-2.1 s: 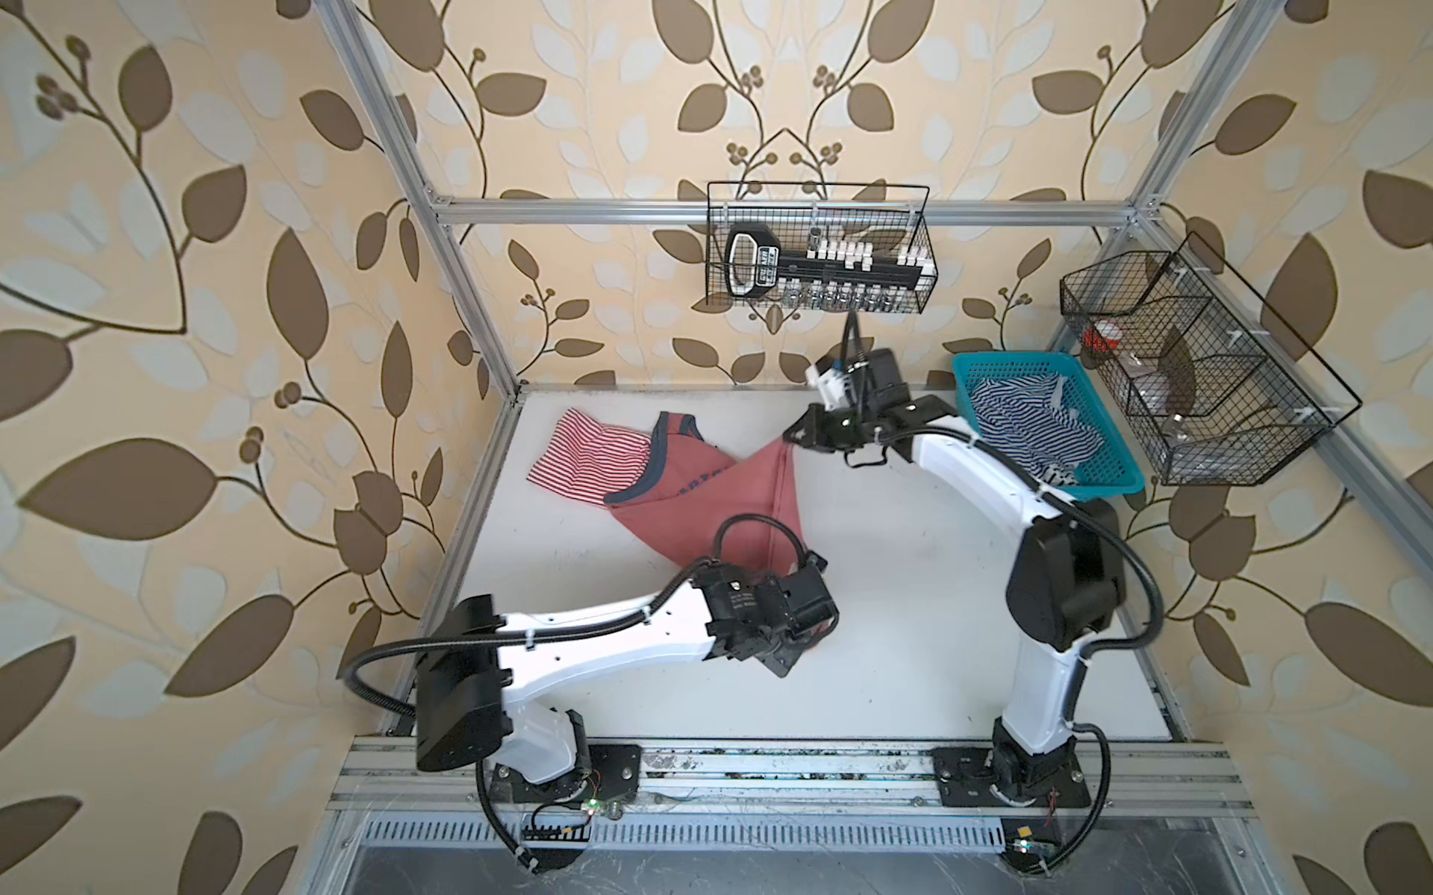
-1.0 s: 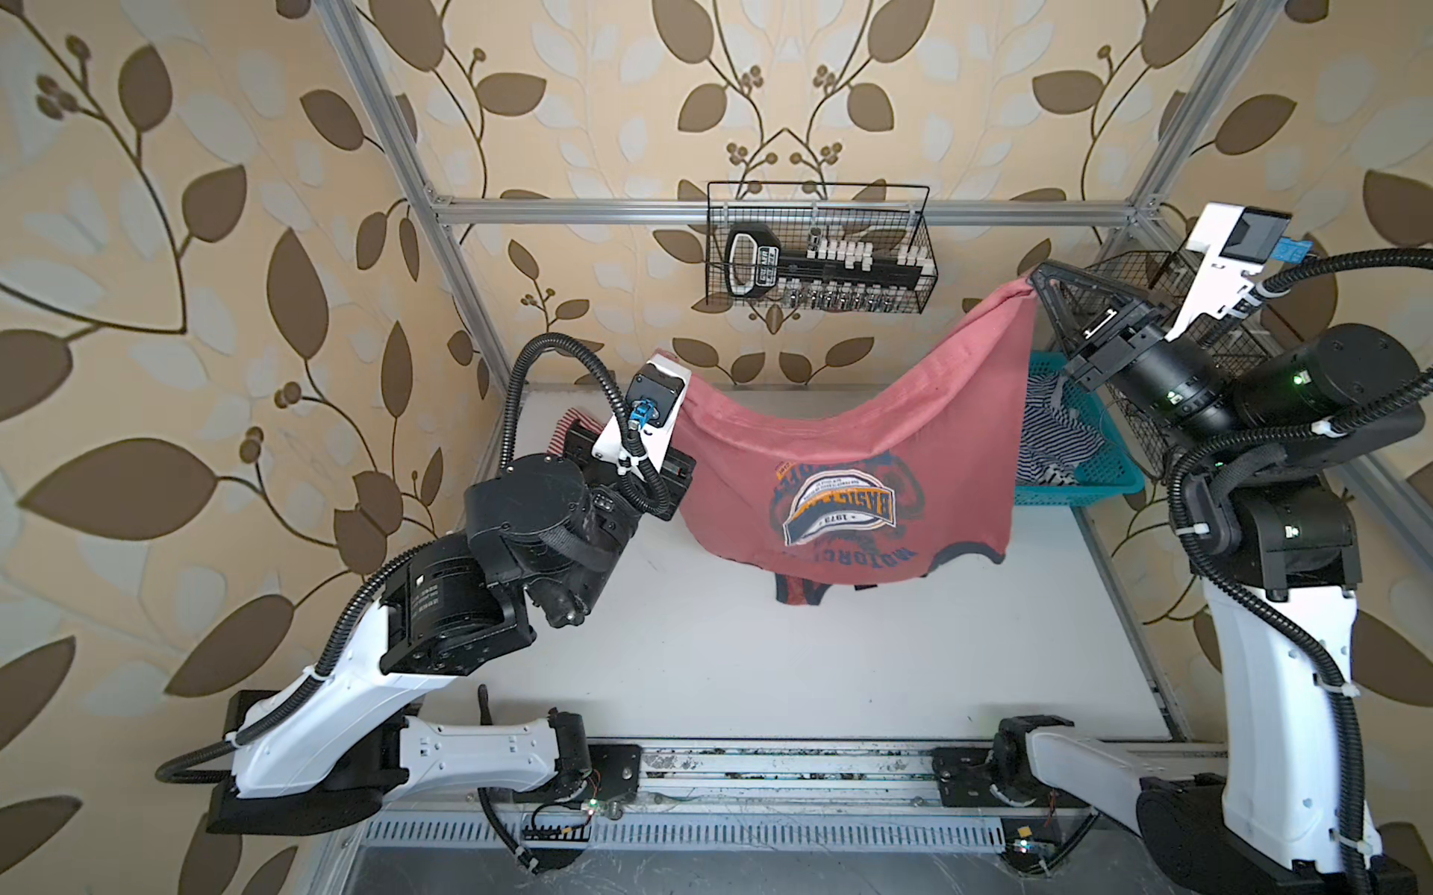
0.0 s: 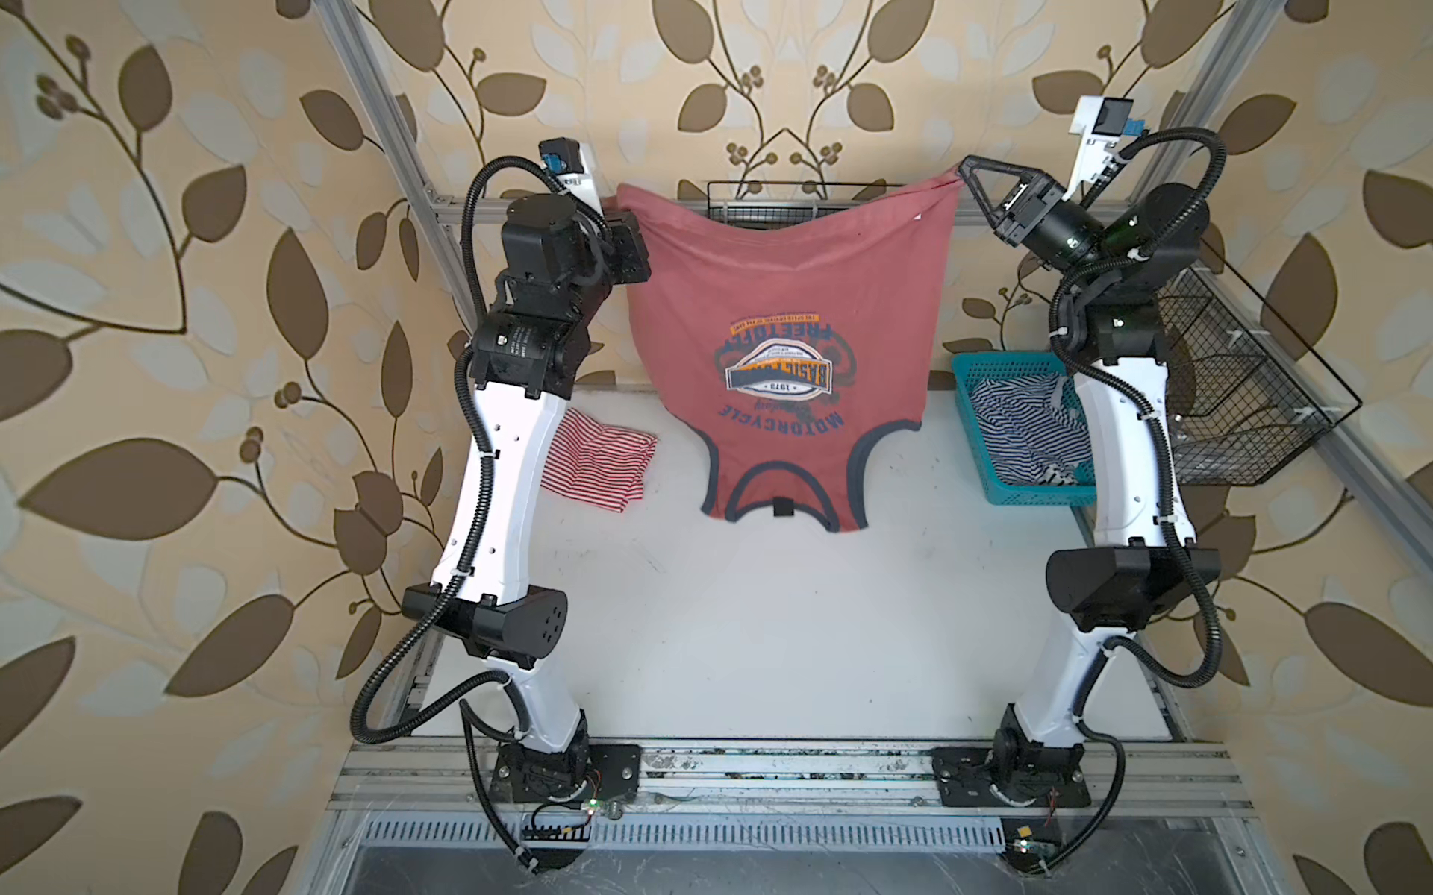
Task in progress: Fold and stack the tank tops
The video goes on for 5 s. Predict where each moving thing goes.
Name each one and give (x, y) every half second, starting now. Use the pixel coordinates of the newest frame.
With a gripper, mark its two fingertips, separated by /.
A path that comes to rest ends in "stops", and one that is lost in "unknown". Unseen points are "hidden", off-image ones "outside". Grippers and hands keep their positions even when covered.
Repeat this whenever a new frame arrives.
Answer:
red tank top with dark trim: (786, 340) (786, 374) (811, 499) (809, 520) (811, 533) stops
robot's left gripper: (630, 215)/(631, 215) (666, 339)/(667, 339) (735, 538)/(735, 538) (760, 646)/(773, 654) (723, 659)/(740, 669) (700, 489)/(721, 489) (631, 472)/(647, 466) (610, 467)/(622, 461) (595, 443)/(606, 436) (572, 439)/(583, 432) (561, 434)/(576, 422)
robot's right gripper: (970, 159)/(970, 159) (938, 304)/(938, 305) (916, 508)/(917, 508) (943, 573)/(944, 573) (956, 598)/(976, 602) (893, 551)/(906, 554) (849, 560)/(859, 562) (844, 569)/(856, 572) stops

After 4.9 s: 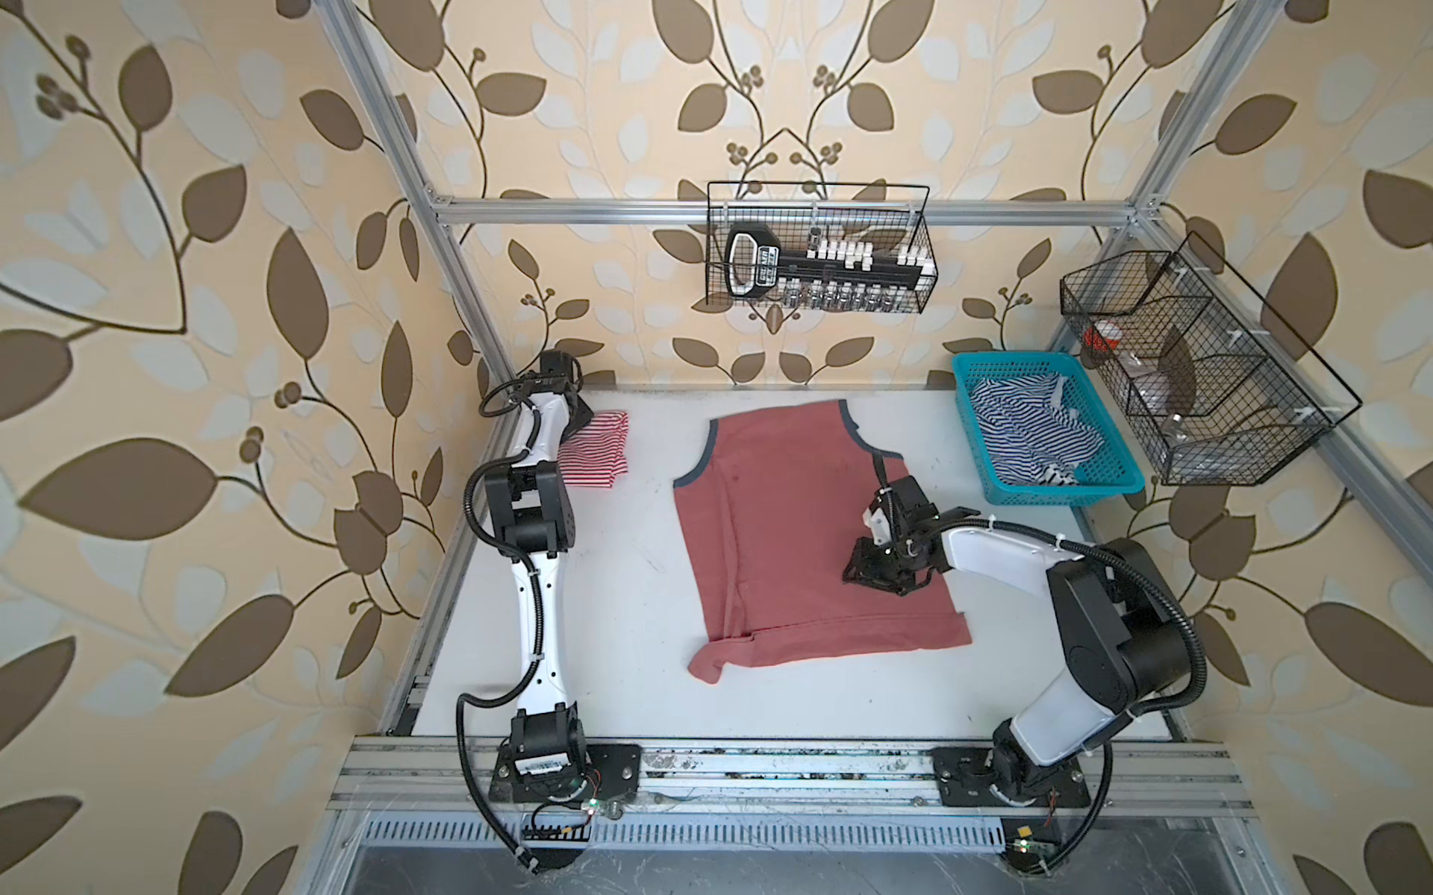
red tank top with dark trim: (813, 541) (813, 541) (813, 541) (811, 543) (796, 571) stops
robot's left gripper: (561, 432)/(576, 422) (638, 375)/(643, 372) (734, 452)/(737, 451) (732, 483)/(733, 483) (708, 534)/(710, 533) (722, 584)/(725, 582) (719, 622)/(727, 620) (712, 561)/(721, 559) stops
robot's right gripper: (844, 577)/(860, 582) (857, 565)/(877, 569) (881, 597)/(891, 600) (883, 582)/(897, 587) (878, 547)/(881, 547) (852, 491)/(852, 491) (809, 476)/(816, 478) (866, 462)/(885, 464) (867, 520)/(889, 517) (870, 533)/(887, 529) (881, 527)/(897, 525)

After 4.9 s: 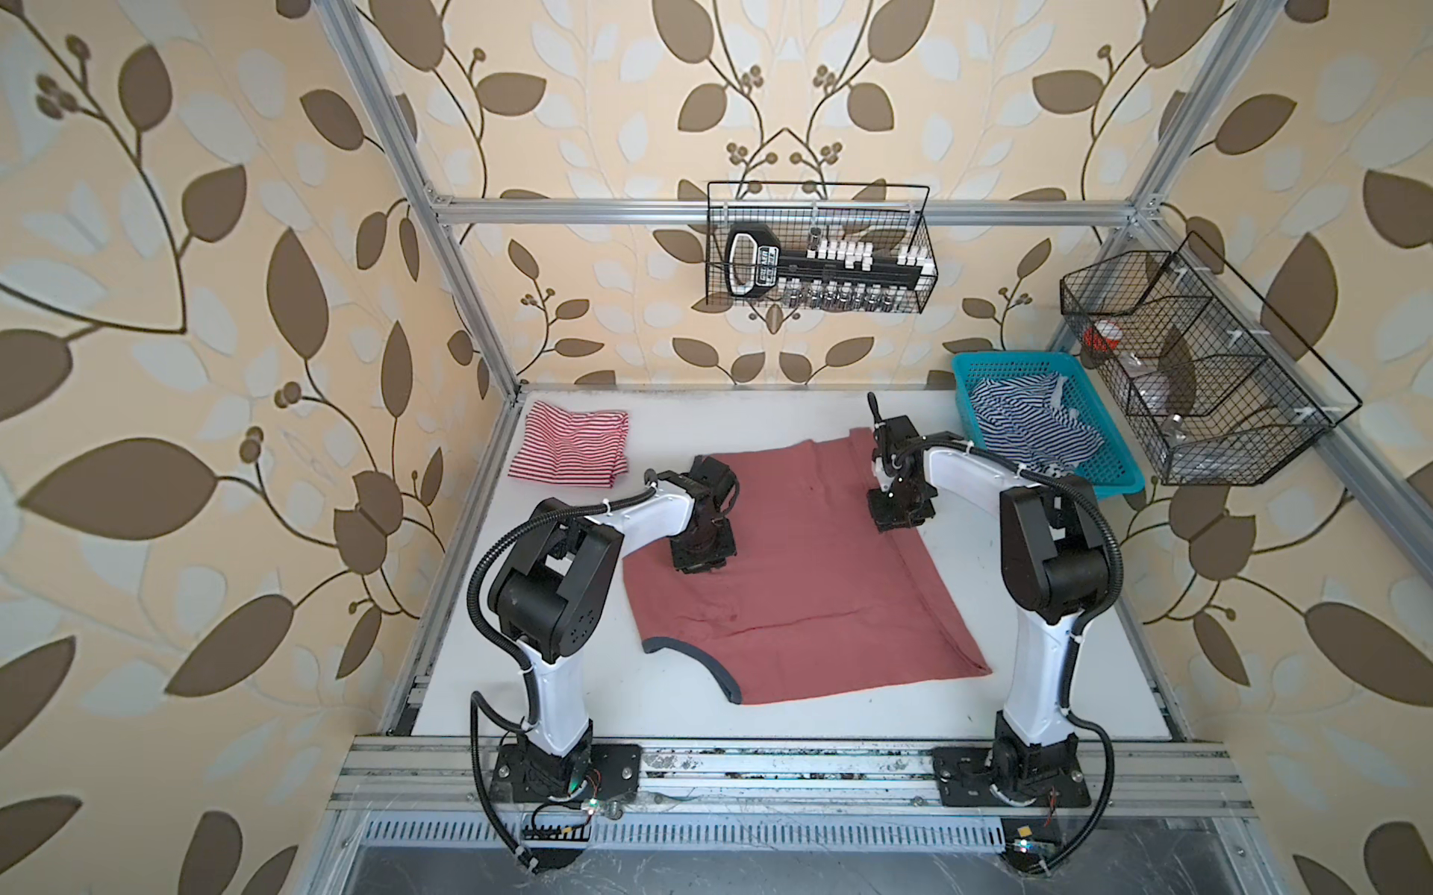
robot's right gripper: (881, 528)/(896, 526) (885, 525)/(897, 525) (896, 524)/(897, 524) (929, 515)/(929, 515) (936, 508)/(955, 511) (883, 550)/(896, 550) (913, 599)/(929, 600) (962, 610)/(979, 613) (877, 461)/(901, 462) (846, 455)/(868, 454) (836, 449)/(858, 447)

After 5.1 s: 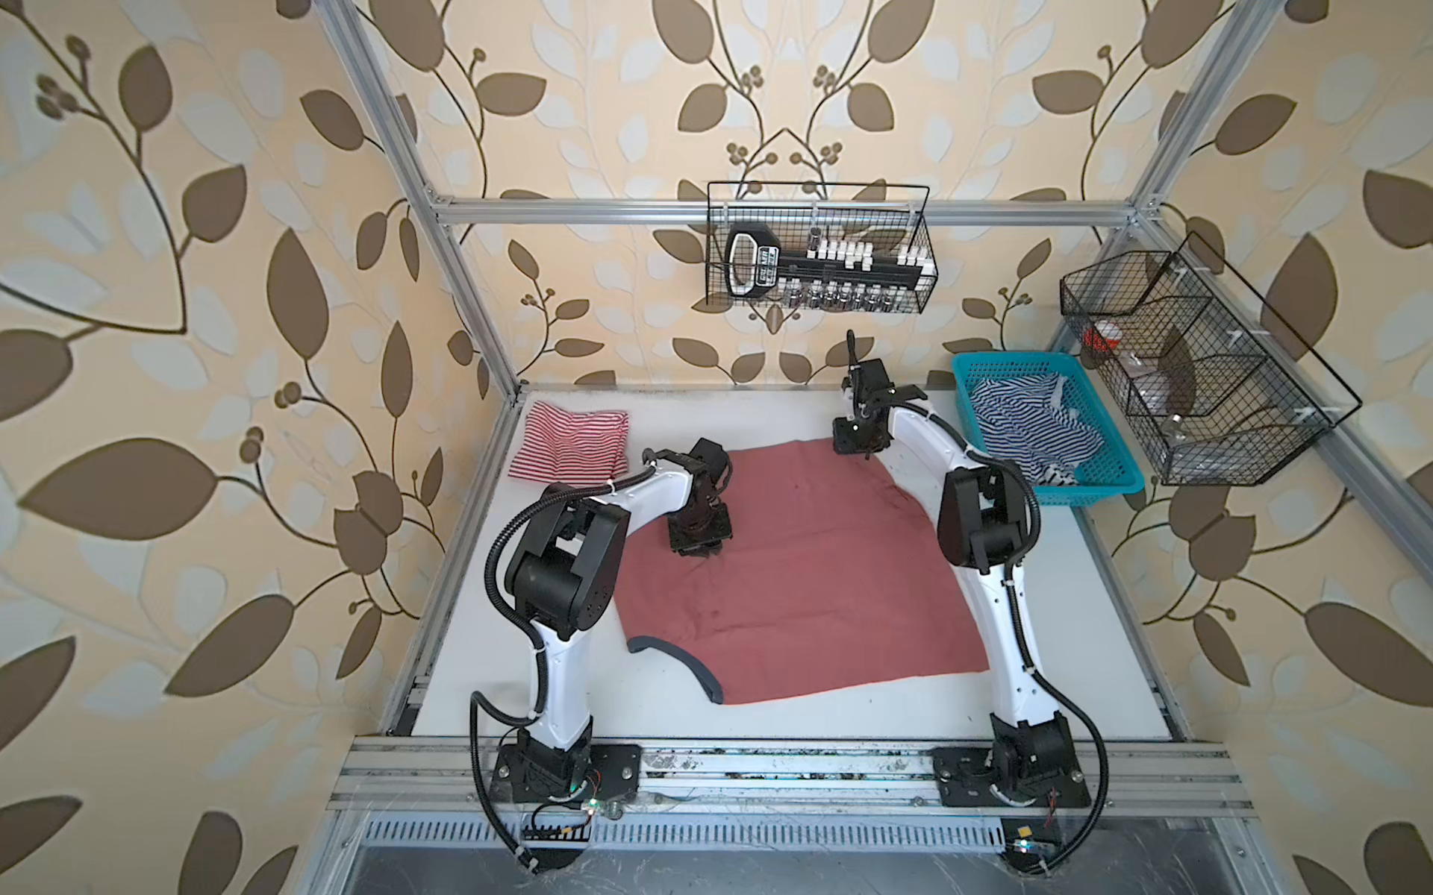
red tank top with dark trim: (793, 573) (793, 573) (799, 571) (799, 571) (799, 571) (799, 571) (799, 571) (802, 568) (815, 563) (826, 560) (836, 565)
robot's left gripper: (711, 555)/(718, 553) (711, 555)/(718, 554) (710, 556)/(717, 554) (710, 555)/(717, 554) (672, 519)/(697, 513) (597, 586)/(630, 573) (619, 617)/(644, 605) (640, 595)/(640, 595) (682, 561)/(683, 561) (725, 540)/(740, 540) (746, 544)/(776, 546)
robot's right gripper: (836, 445)/(855, 444) (851, 443)/(852, 443) (889, 433)/(890, 433) (903, 427)/(920, 430) (847, 447)/(865, 448) (790, 536)/(807, 534) (817, 546)/(837, 545) (827, 553)/(847, 553) (826, 551)/(845, 551) (828, 548)/(844, 549) (838, 553)/(855, 556)

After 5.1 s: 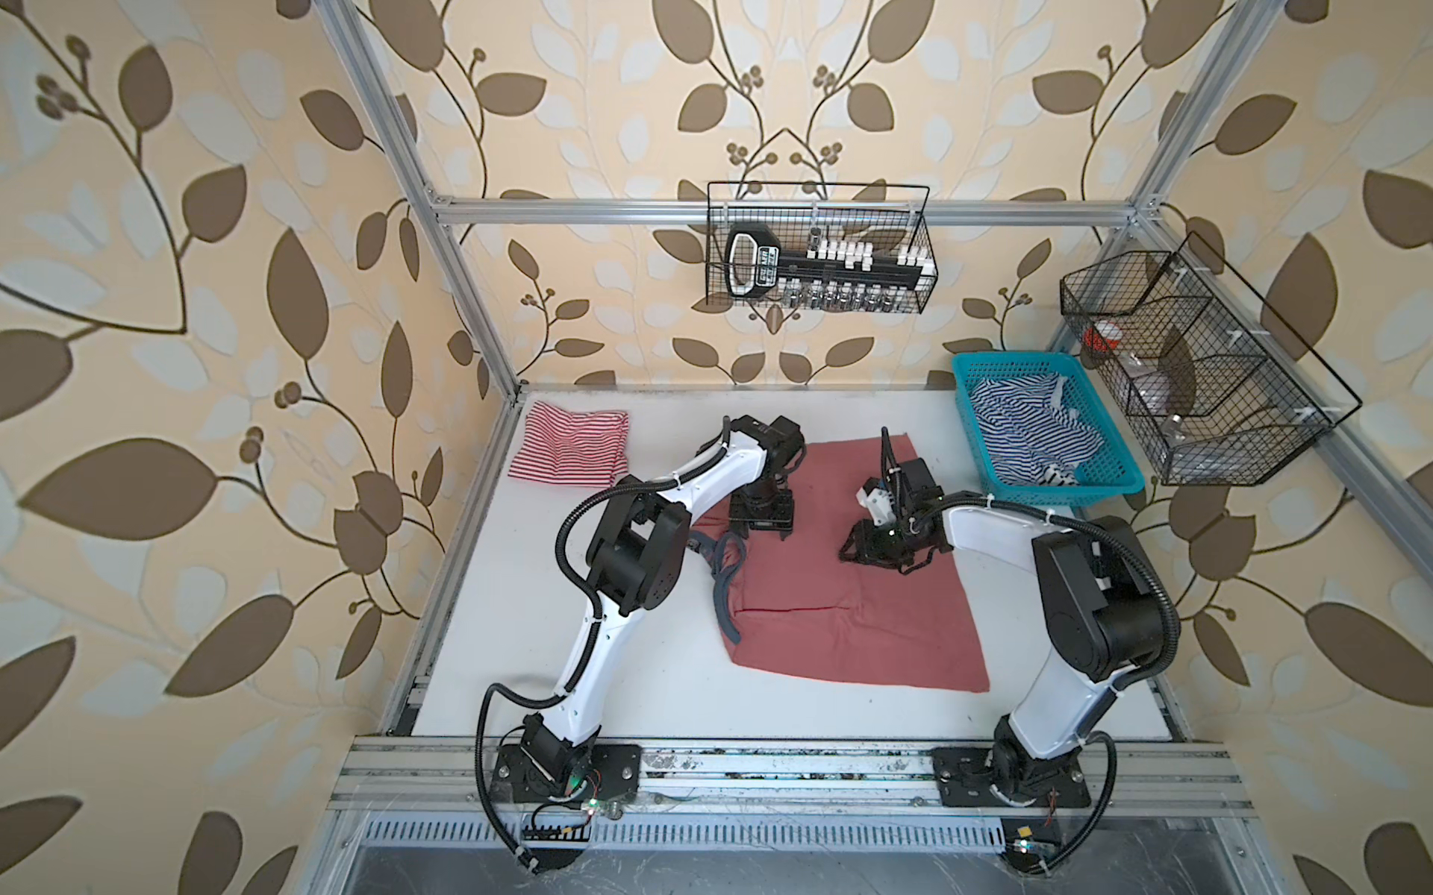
robot's left gripper: (750, 536)/(783, 537) (705, 526)/(737, 524) (691, 577)/(720, 573) (699, 581)/(720, 578) (698, 580)/(699, 580) (652, 599)/(660, 599) (667, 593)/(683, 592) (675, 599)/(686, 598) (647, 592)/(659, 588) (607, 592)/(614, 589) (555, 557)/(573, 543)
robot's right gripper: (841, 556)/(858, 559) (852, 566)/(869, 569) (865, 564)/(882, 568) (869, 563)/(886, 567) (875, 560)/(891, 564) (878, 558)/(895, 563) (880, 558)/(896, 562) (882, 556)/(899, 560) (886, 554)/(902, 559) stops

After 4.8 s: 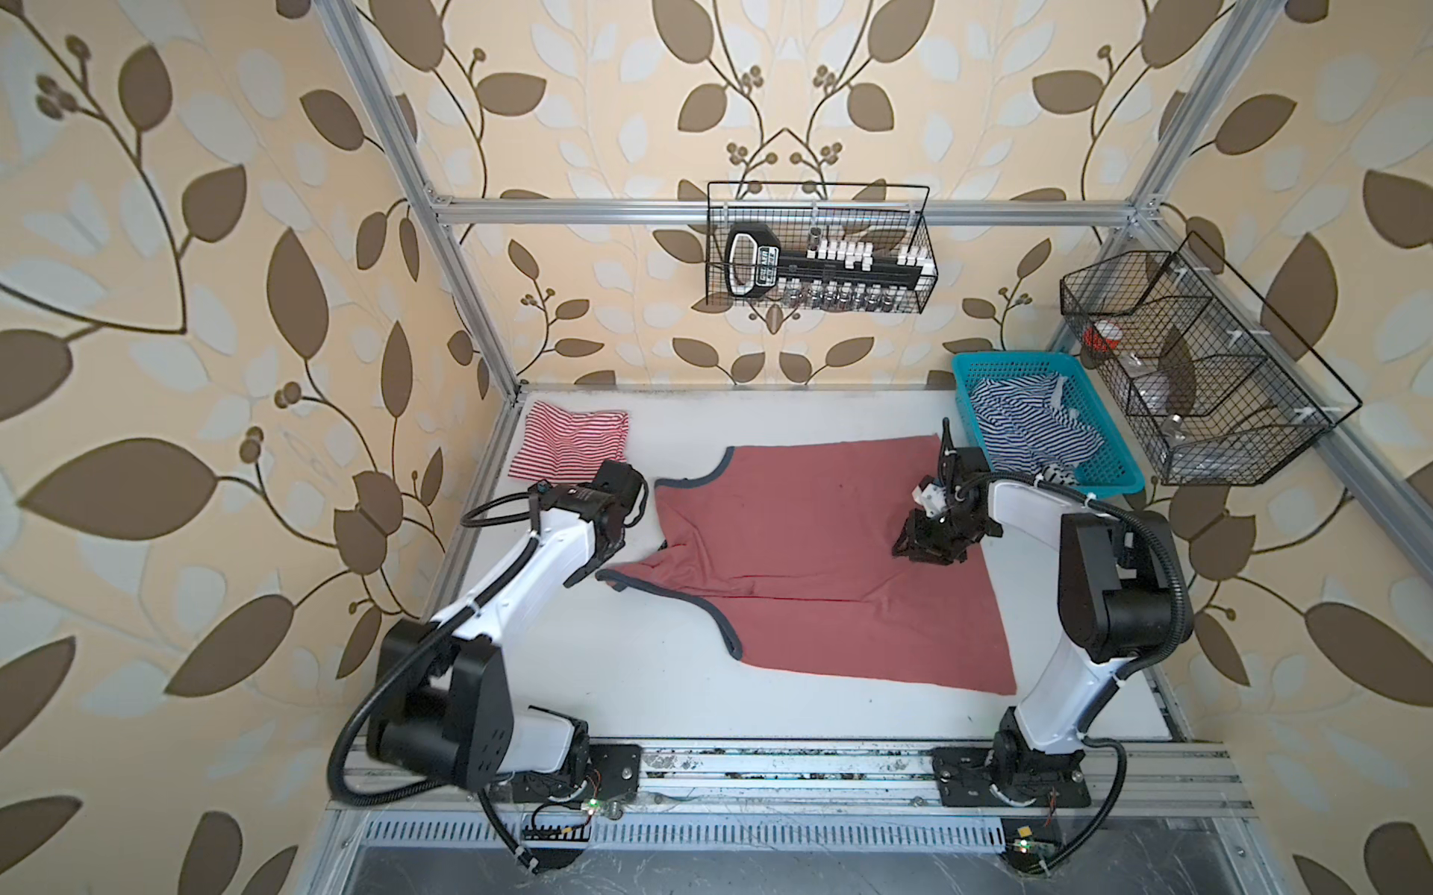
robot's left gripper: (565, 565)/(579, 555) (596, 570)/(615, 559) (643, 521)/(663, 509) (670, 514)/(670, 513) (727, 487)/(727, 487) (753, 543)/(767, 547) (720, 491)/(743, 491) (728, 497)/(751, 494) (735, 512)/(748, 511) (708, 504)/(712, 504) (650, 496)/(651, 496)

